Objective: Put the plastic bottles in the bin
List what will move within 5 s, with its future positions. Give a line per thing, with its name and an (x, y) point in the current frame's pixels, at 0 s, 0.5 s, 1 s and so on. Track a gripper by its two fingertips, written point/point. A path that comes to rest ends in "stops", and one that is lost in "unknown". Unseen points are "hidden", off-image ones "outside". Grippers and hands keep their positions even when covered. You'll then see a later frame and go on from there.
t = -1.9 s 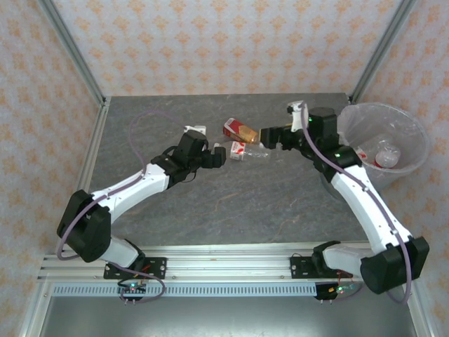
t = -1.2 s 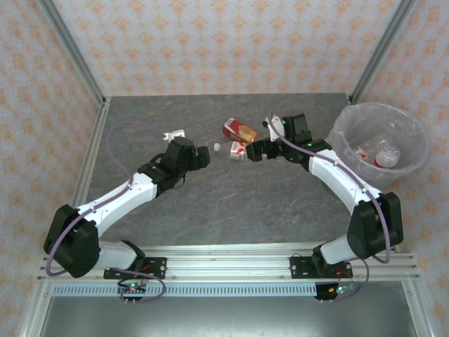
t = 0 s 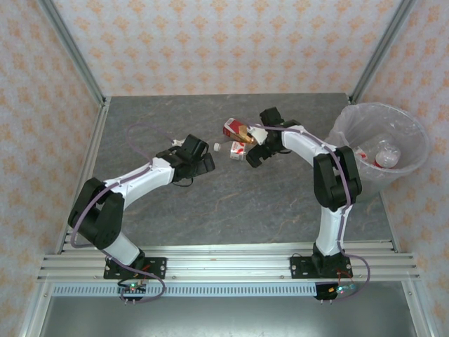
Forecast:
clear bottle with red and white label: (245, 151) (242, 154) (240, 156) (240, 156) (241, 155) (244, 156) (248, 156) (254, 149) (260, 140) (267, 130) (294, 111)
robot's left gripper: (184, 171)/(207, 164) (185, 173)/(208, 165) (183, 173)/(206, 164) (177, 176)/(200, 166) (177, 176)/(199, 166) (177, 176)/(199, 166) (178, 176)/(200, 166) (188, 171)/(210, 162) (206, 154)/(227, 152) (213, 152)/(234, 155) (222, 150)/(242, 155)
robot's right gripper: (253, 161)/(269, 147) (248, 171)/(263, 156) (240, 169)/(256, 155) (231, 165)/(246, 150) (231, 163)/(244, 151) (236, 163)/(245, 155) (241, 165)/(250, 157) (242, 158)/(250, 150) (245, 143)/(255, 136) (254, 127)/(265, 122) (283, 104)/(297, 101)

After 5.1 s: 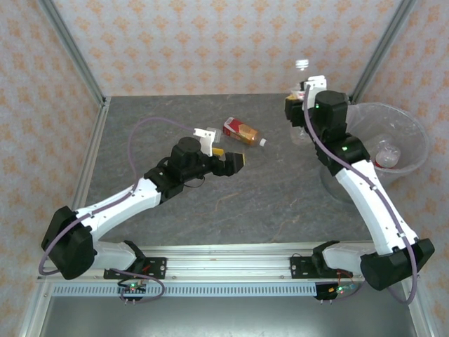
clear bottle with red and white label: (300, 107) (358, 95) (367, 106) (376, 117) (380, 128) (367, 138) (362, 143) (362, 145) (362, 145) (362, 145) hidden
cola bottle with red label: (385, 157) hidden hidden hidden (396, 159) hidden hidden hidden hidden hidden (396, 159)
robot's left gripper: (223, 151)/(243, 156) (224, 152)/(244, 156) (226, 150)/(245, 155) (227, 150)/(247, 155) (227, 150)/(247, 156) (226, 152)/(246, 157) (224, 151)/(244, 156) (219, 153)/(240, 157) (219, 153)/(240, 157) (217, 154)/(239, 157) (201, 153)/(225, 152)
robot's right gripper: (291, 99)/(306, 97) (351, 86)/(367, 88) (384, 100)/(400, 102) (381, 120)/(397, 121) (375, 124)/(397, 125) (359, 109)/(387, 115) (345, 106)/(373, 114) (357, 109)/(376, 117) (359, 108)/(374, 116) (350, 108)/(370, 118) (298, 105)/(321, 108)

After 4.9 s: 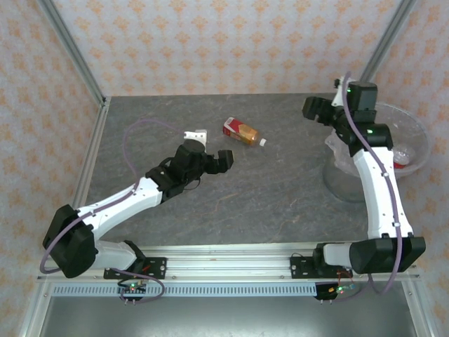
amber bottle with red label: (243, 133) (243, 133) (243, 133) (243, 133) (241, 135) (240, 136) (244, 139) (252, 144) (262, 141) (274, 133) (289, 123)
robot's left gripper: (205, 153)/(229, 153) (192, 158)/(216, 154) (185, 159)/(209, 154) (184, 160)/(209, 155) (183, 160)/(207, 154) (182, 161)/(206, 156) (183, 163)/(207, 157) (188, 164)/(212, 159) (203, 162)/(225, 158) (218, 157)/(239, 155) (229, 154)/(249, 154)
robot's right gripper: (309, 104)/(332, 109) (260, 118)/(282, 114) (248, 125)/(269, 118) (244, 139)/(259, 128) (232, 146)/(246, 132) (234, 142)/(244, 133) (239, 147)/(248, 139) (247, 148)/(257, 140) (253, 147)/(264, 139) (259, 143)/(272, 135) (280, 120)/(296, 115)

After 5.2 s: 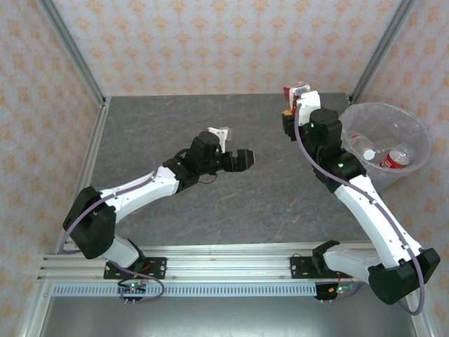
amber bottle with red label: (300, 115) (346, 100) hidden hidden hidden (379, 139) stops
robot's left gripper: (232, 155)/(253, 156) (235, 155)/(255, 156) (234, 155)/(255, 156) (228, 152)/(250, 153) (203, 147)/(227, 144) (182, 147)/(206, 140) (144, 149)/(169, 138) (110, 166)/(134, 152) (121, 165)/(145, 158) (129, 163)/(154, 158) (129, 161)/(153, 156)
robot's right gripper: (290, 112)/(308, 108) (341, 89)/(362, 90) (378, 98)/(398, 103) (383, 110)/(408, 114) (376, 105)/(411, 113) (325, 104)/(357, 107) (288, 113)/(315, 112) (280, 150)/(304, 150) (288, 155)/(311, 156) (291, 158)/(315, 159) (295, 159)/(318, 160)

